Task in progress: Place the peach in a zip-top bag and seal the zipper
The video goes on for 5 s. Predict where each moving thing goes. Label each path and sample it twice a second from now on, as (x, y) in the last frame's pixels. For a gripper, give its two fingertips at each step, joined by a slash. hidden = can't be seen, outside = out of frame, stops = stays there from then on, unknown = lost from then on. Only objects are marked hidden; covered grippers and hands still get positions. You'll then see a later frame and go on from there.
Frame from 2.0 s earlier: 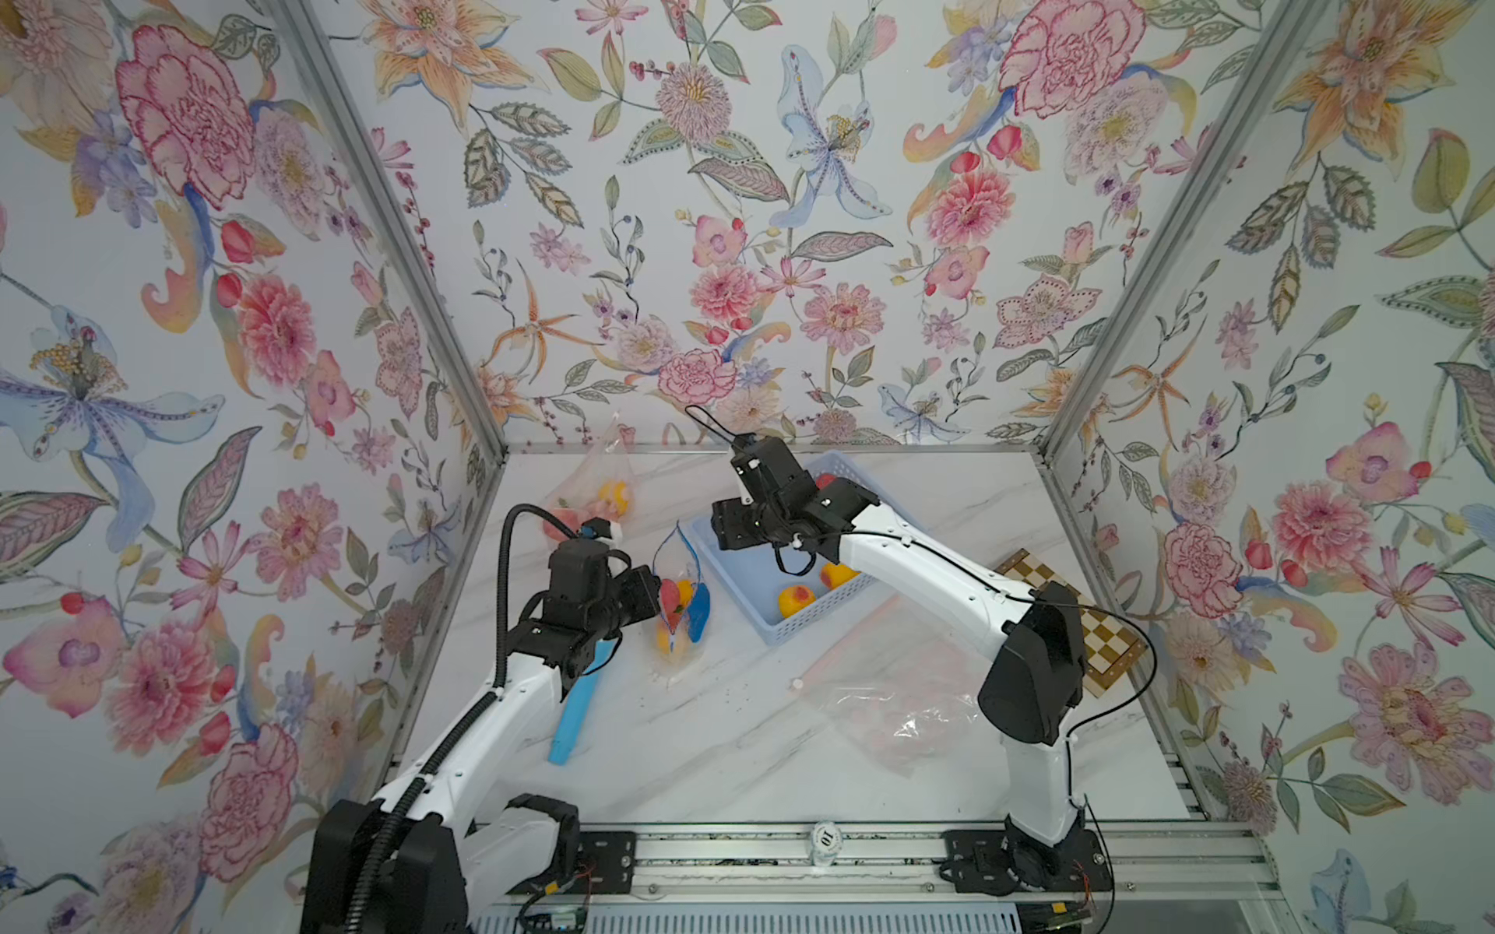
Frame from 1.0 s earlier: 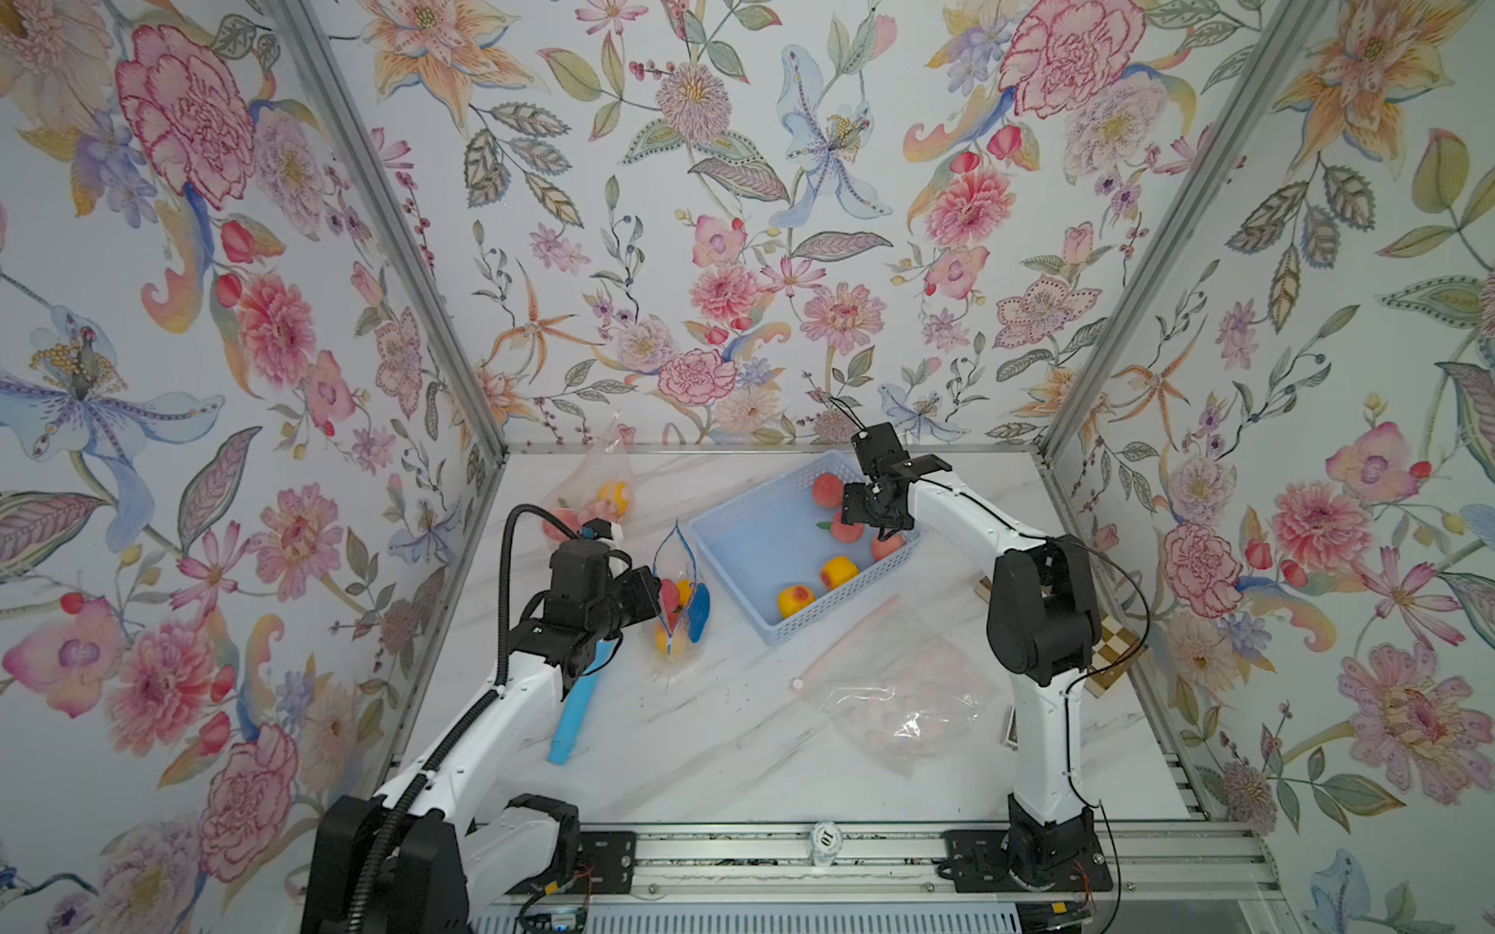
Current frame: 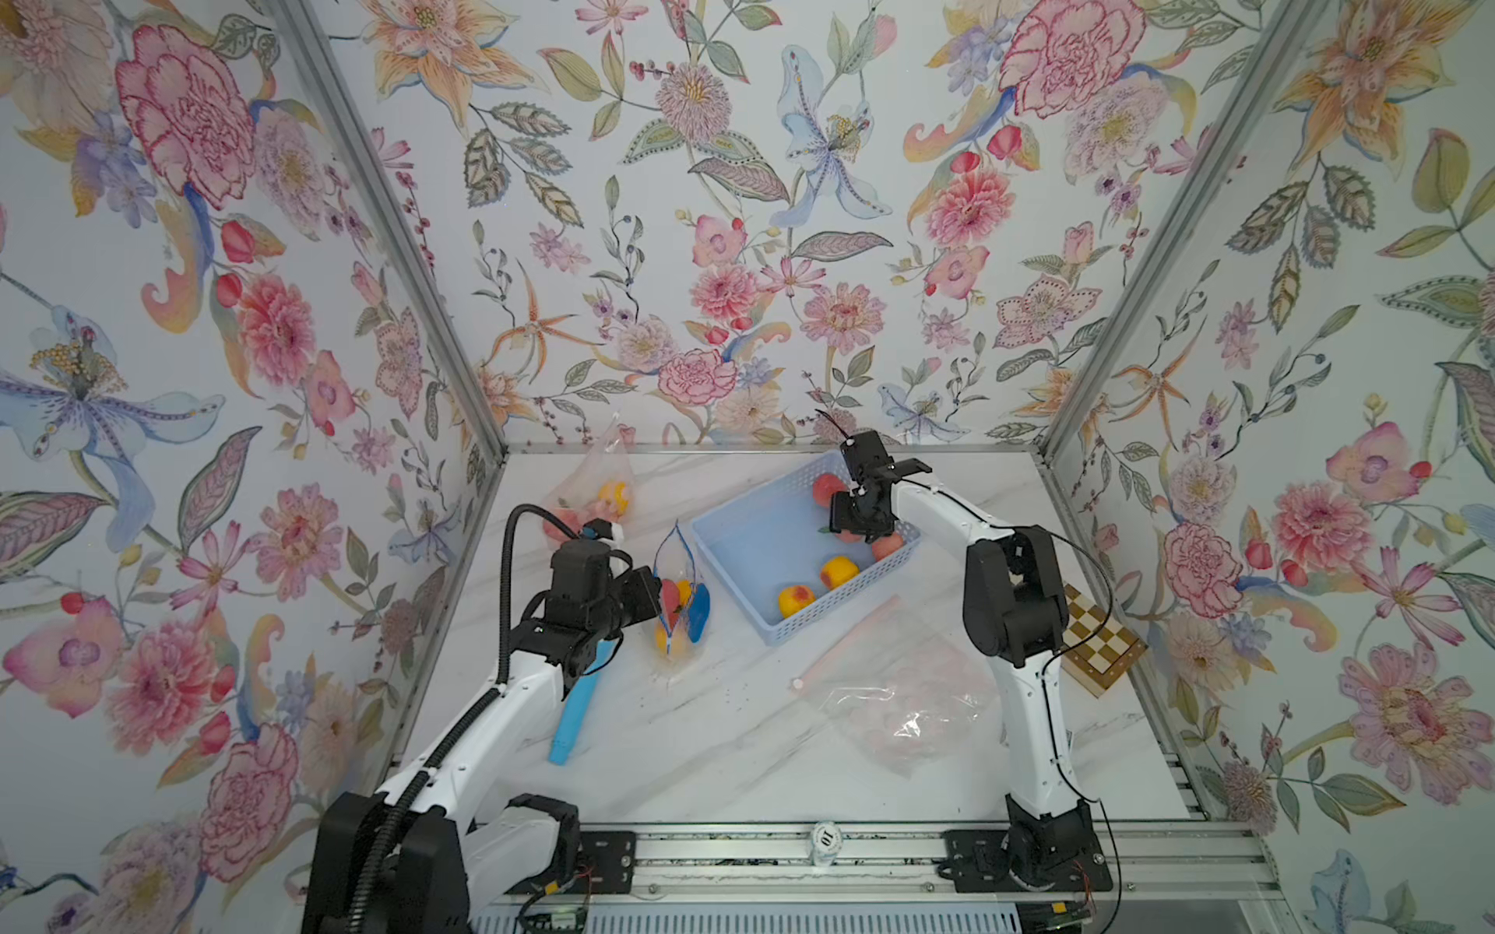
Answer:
pink peach with green leaf: (846, 528) (839, 518) (782, 493) (712, 514) (677, 539) (674, 562) (678, 581) stops
robot's right gripper: (835, 524)/(866, 527) (826, 519)/(852, 520) (775, 494)/(802, 491) (701, 521)/(726, 515) (662, 551)/(687, 544) (670, 557)/(695, 550) (682, 567)/(709, 555) (668, 566)/(706, 549) (680, 544)/(711, 534) (694, 551)/(710, 547) (693, 556)/(702, 555)

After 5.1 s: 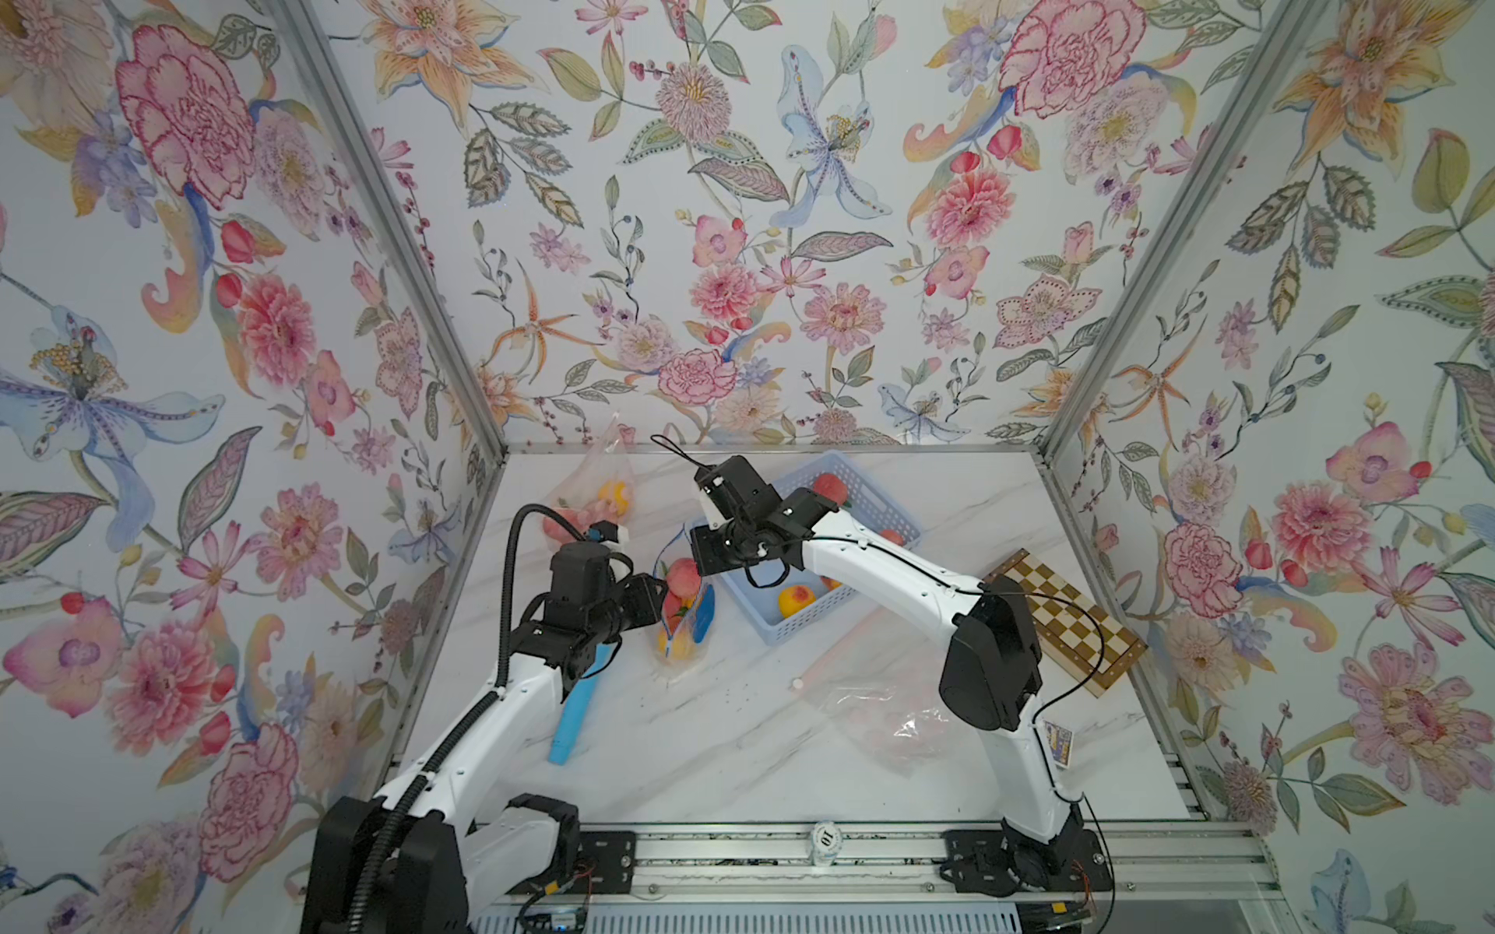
pink peach with green leaf: (684, 577) (677, 572) (670, 568) (661, 564) (654, 563) (654, 563) (654, 563) (657, 563) (665, 566) (674, 572) (714, 615)
clear bag with blue zipper: (677, 607) (671, 600) (665, 593) (657, 586) (652, 584) (652, 584) (652, 584) (653, 584) (662, 590) (674, 599) (710, 632)
robot's left gripper: (655, 588)/(666, 585) (642, 592)/(667, 589) (644, 614)/(674, 619) (630, 625)/(661, 623) (578, 606)/(619, 580) (589, 612)/(619, 584) (563, 621)/(596, 588) (589, 611)/(605, 594) (612, 575)/(612, 575) (668, 603)/(668, 603) (721, 615)/(721, 615)
robot's right gripper: (695, 556)/(699, 556) (706, 563)/(707, 563) (720, 545)/(721, 545) (722, 538)/(723, 538) (724, 528)/(740, 530) (729, 525)/(762, 528) (729, 526)/(774, 528) (734, 522)/(786, 524) (745, 513)/(799, 511) (759, 510)/(813, 489) (763, 537)/(800, 504)

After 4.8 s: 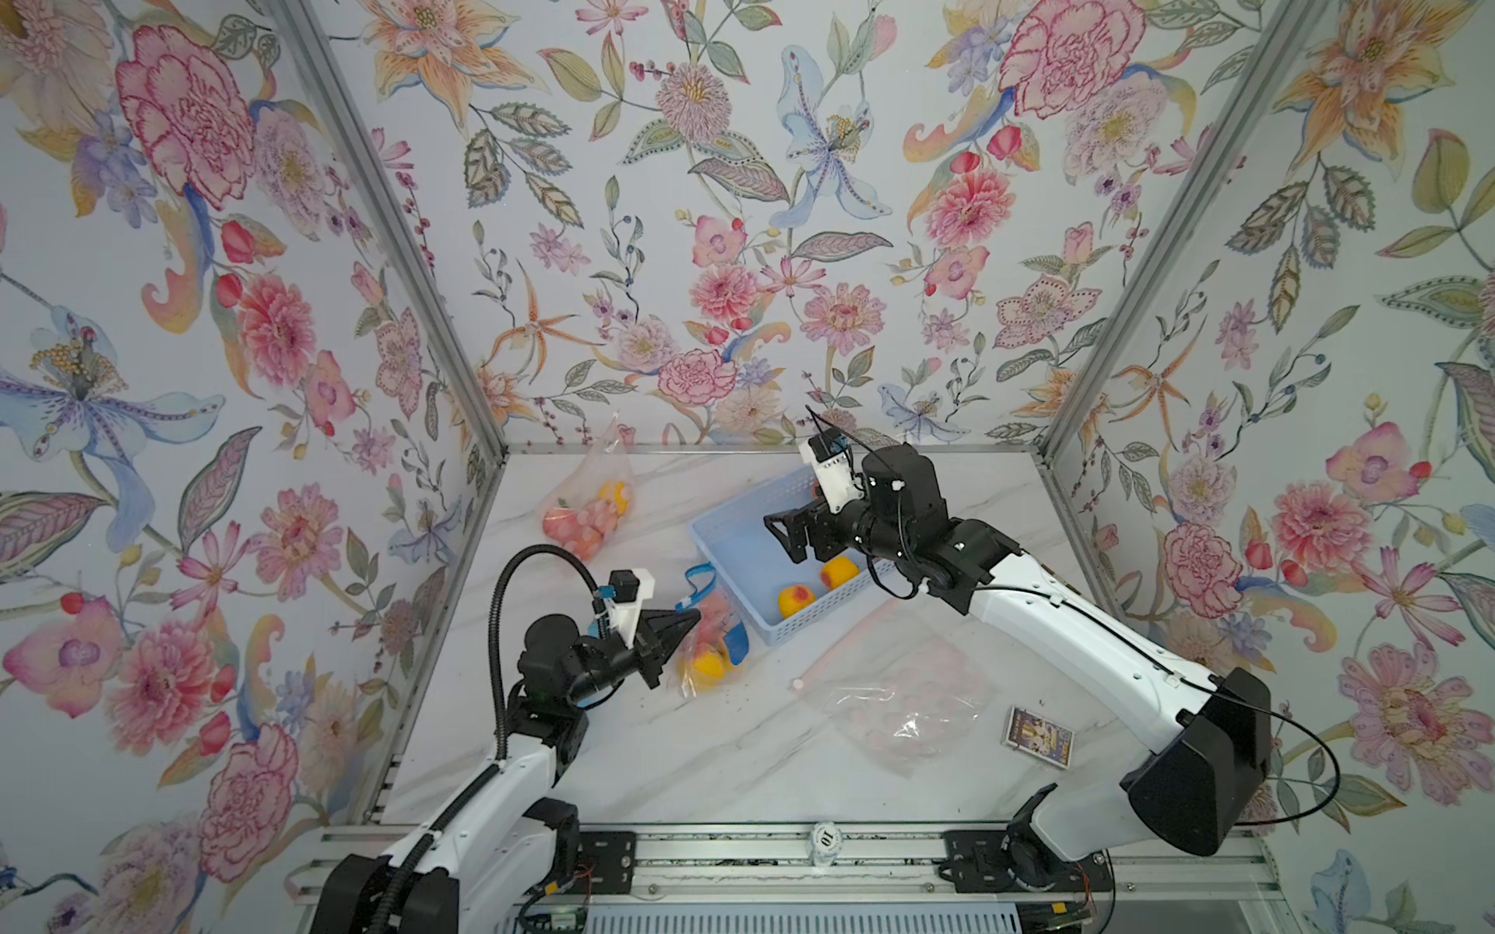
pink peach with green leaf: (713, 612) (716, 620) (728, 630) (742, 638) (757, 637) (757, 642) (759, 637) (760, 634) (755, 637) (750, 630) (732, 605)
clear bag with blue zipper: (710, 630) (710, 634) (713, 643) (719, 650) (729, 647) (731, 651) (730, 640) (728, 630) (727, 630) (721, 620) (697, 596)
robot's left gripper: (699, 614)/(699, 615) (731, 586)/(731, 586) (711, 610)/(711, 610) (705, 616)/(705, 617) (715, 614)/(715, 614) (716, 615)/(717, 616) (716, 607)/(716, 607) (709, 589)/(709, 589) (705, 582)/(705, 582) (693, 572)/(693, 572) (646, 537)/(646, 538)
robot's right gripper: (766, 520)/(813, 493) (758, 559)/(780, 528) (736, 579)/(748, 548) (723, 601)/(731, 566) (714, 607)/(718, 572) (704, 614)/(704, 585) (709, 604)/(709, 597) (710, 592)/(710, 589) (718, 590)/(718, 588) (733, 587)/(734, 584) (750, 584)/(751, 581)

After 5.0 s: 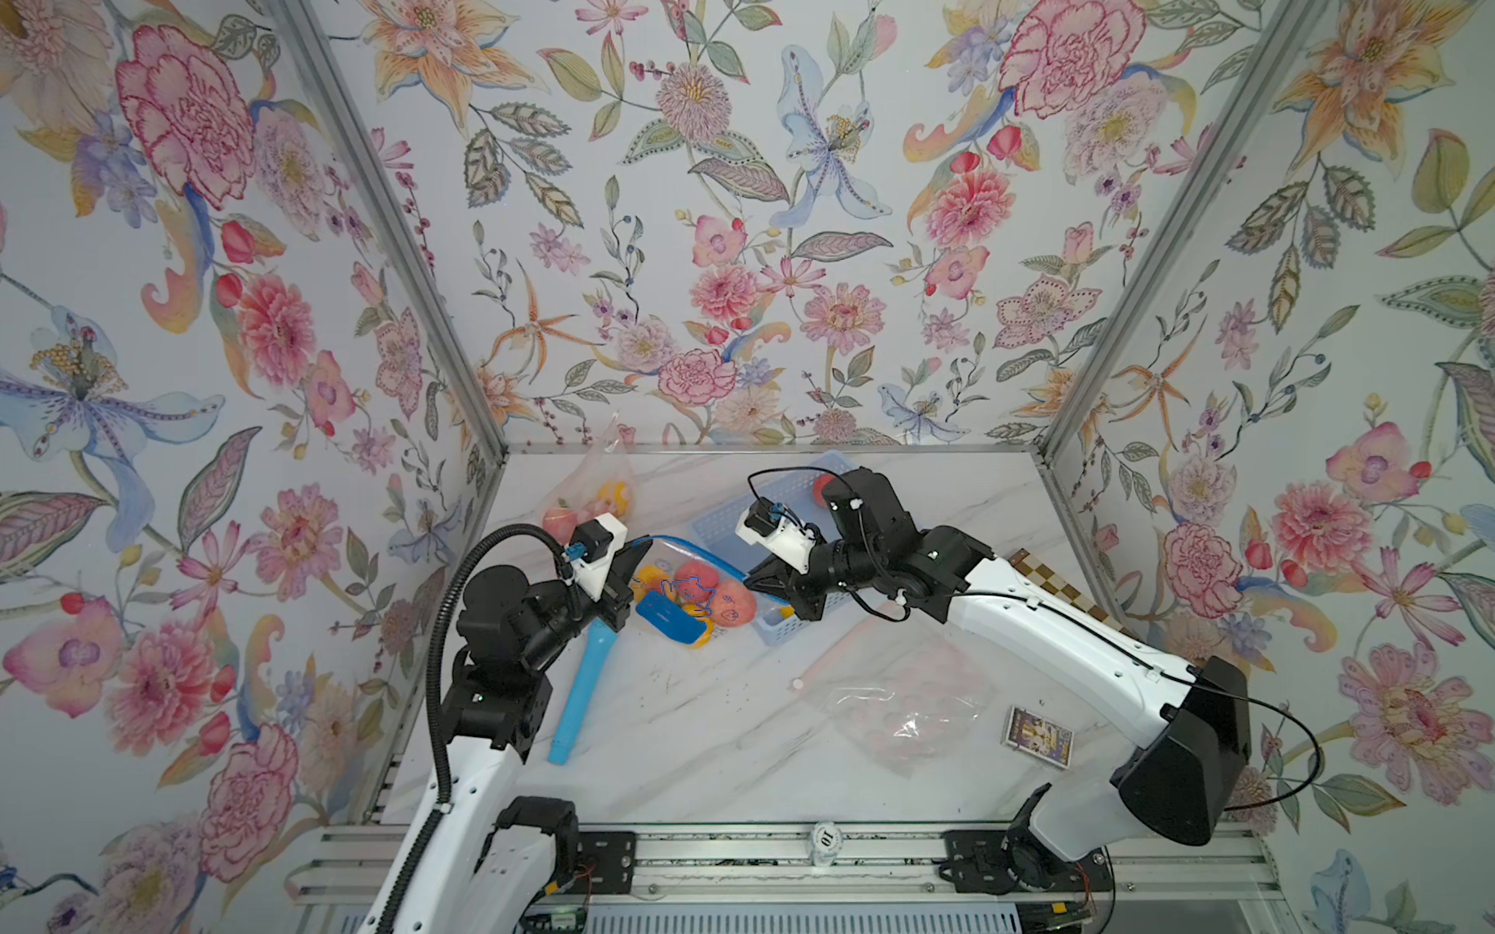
pink peach with green leaf: (731, 605) (740, 603) (743, 605) (737, 610) (739, 611) (733, 593) (697, 543) (664, 498) (654, 486) stops
clear bag with blue zipper: (696, 595) (707, 600) (714, 608) (713, 620) (716, 621) (714, 606) (683, 560) (655, 520) (643, 510) stops
robot's left gripper: (648, 539)/(648, 539) (622, 524)/(622, 524) (624, 513)/(660, 546) (665, 535)/(691, 579) (701, 567)/(712, 593) (703, 577)/(709, 591) (688, 558)/(689, 558) (621, 493)/(621, 493) (616, 465)/(617, 465) (629, 481)/(630, 482) (637, 486)/(651, 487)
robot's right gripper: (749, 583)/(750, 581) (765, 580)/(766, 577) (767, 588)/(768, 585) (766, 593)/(767, 590) (763, 594)/(764, 591) (763, 594)/(764, 591) (769, 588)/(783, 557) (828, 522)/(888, 484) (897, 502)/(960, 511) (913, 573)/(972, 596) (881, 623)/(939, 645)

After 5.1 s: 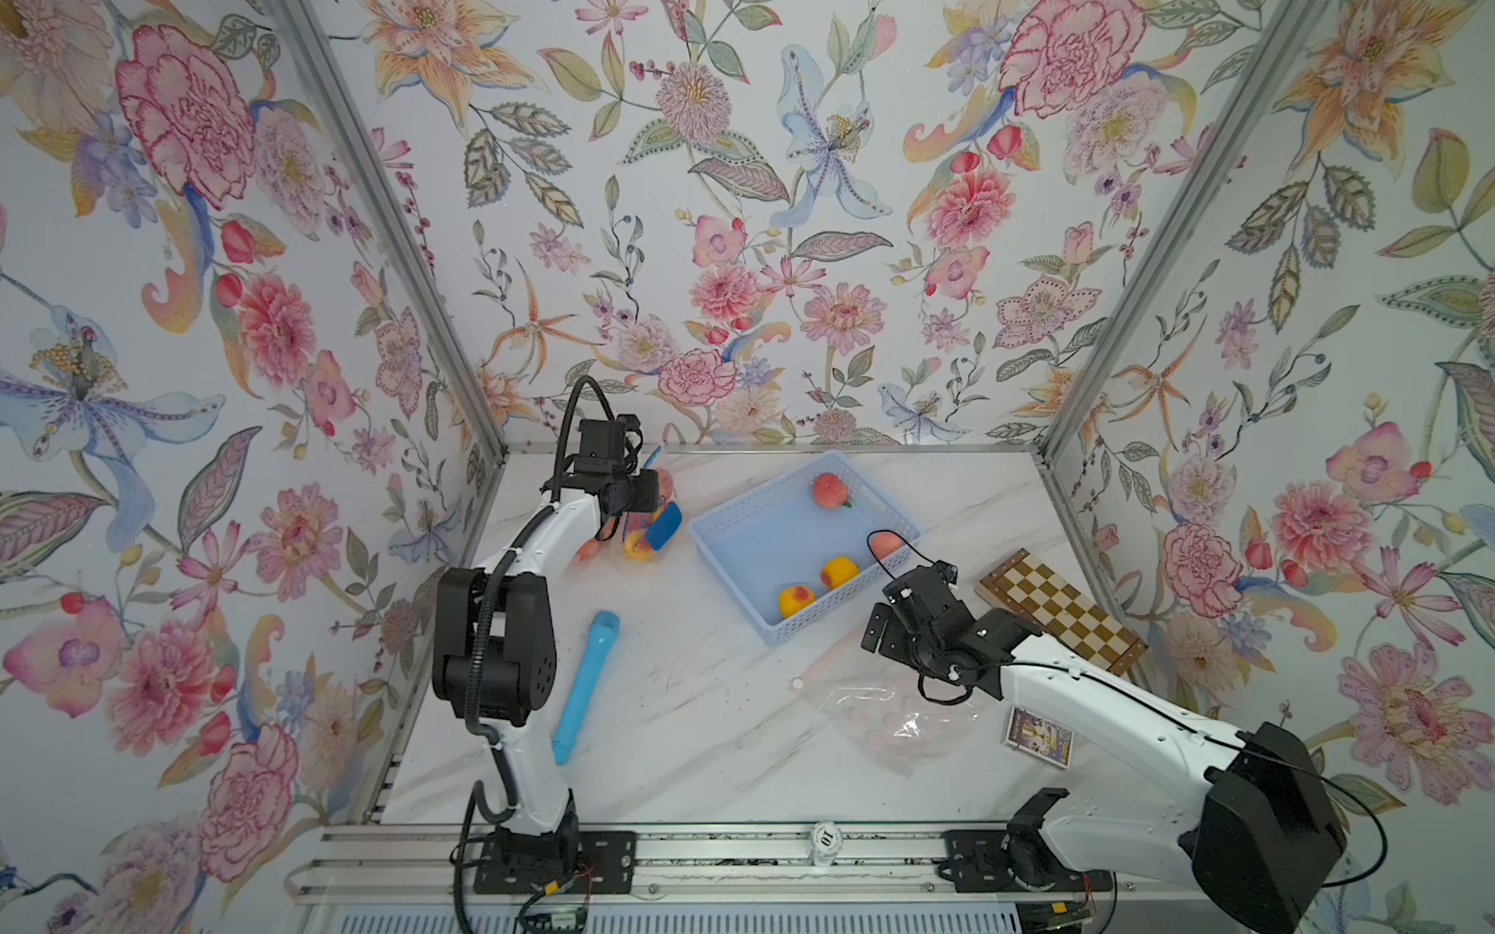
clear bag with pink zipper: (897, 686) (897, 686) (897, 686) (906, 696) (920, 679) (930, 675) (931, 677) (931, 667) (922, 615) (869, 584) (786, 546)
robot's left gripper: (636, 486)/(655, 487) (618, 470)/(652, 470) (605, 470)/(649, 469) (607, 469)/(653, 467) (608, 472)/(655, 471) (616, 468)/(662, 467) (616, 465)/(662, 464) (620, 463)/(667, 466) (655, 453)/(697, 469) (659, 463)/(699, 479) (655, 493)/(690, 503)
robot's right gripper: (871, 630)/(928, 653) (832, 638)/(887, 660) (828, 639)/(883, 660) (845, 656)/(870, 665) (860, 653)/(861, 653) (869, 653)/(870, 653) (865, 662)/(873, 665) (875, 642)/(876, 642) (894, 592)/(895, 592) (873, 586)/(874, 585) (796, 546)/(797, 546)

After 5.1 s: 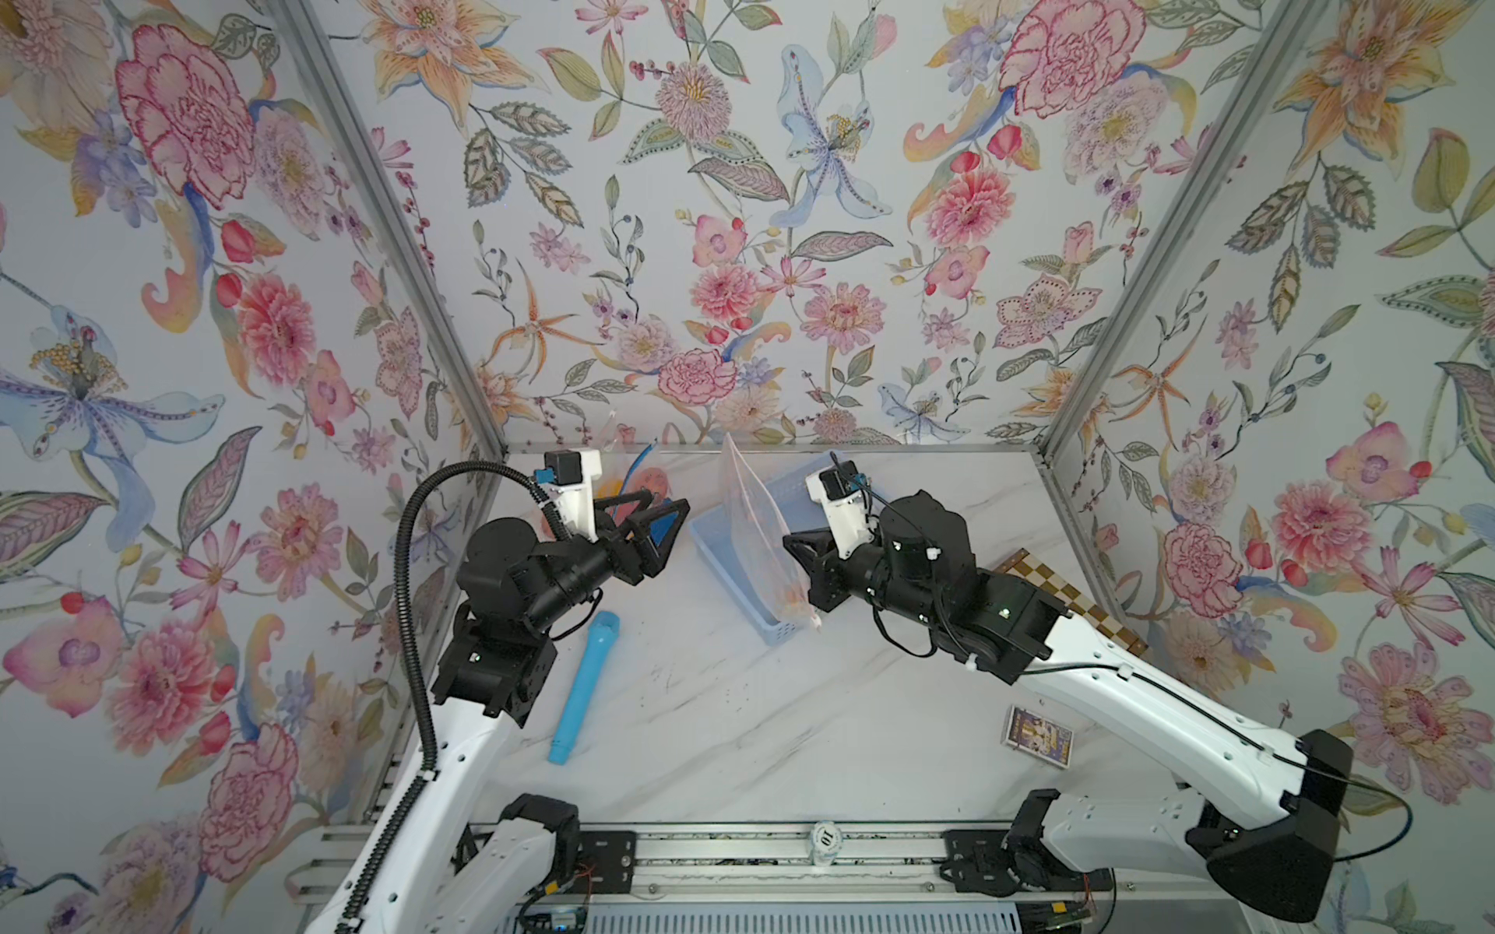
clear bag with pink zipper: (773, 539) (714, 515) (699, 523) (688, 534) (689, 596) (696, 622) (694, 623) (694, 615) (691, 600) (684, 594) (676, 587)
robot's left gripper: (653, 495)/(687, 505) (668, 514)/(700, 520) (670, 525)/(687, 525) (667, 555)/(668, 555) (664, 606)/(665, 606) (683, 615)/(683, 615) (691, 600)/(692, 599) (684, 583)/(684, 583) (656, 590)/(657, 590) stops
robot's right gripper: (784, 541)/(785, 541) (717, 517)/(718, 517) (695, 524)/(696, 523) (735, 518)/(735, 518) (729, 573)/(730, 573) (742, 586)/(755, 587) (720, 569)/(755, 568) (711, 601)/(745, 594) (749, 595)/(782, 591) (716, 600)/(757, 591) (725, 544)/(768, 538)

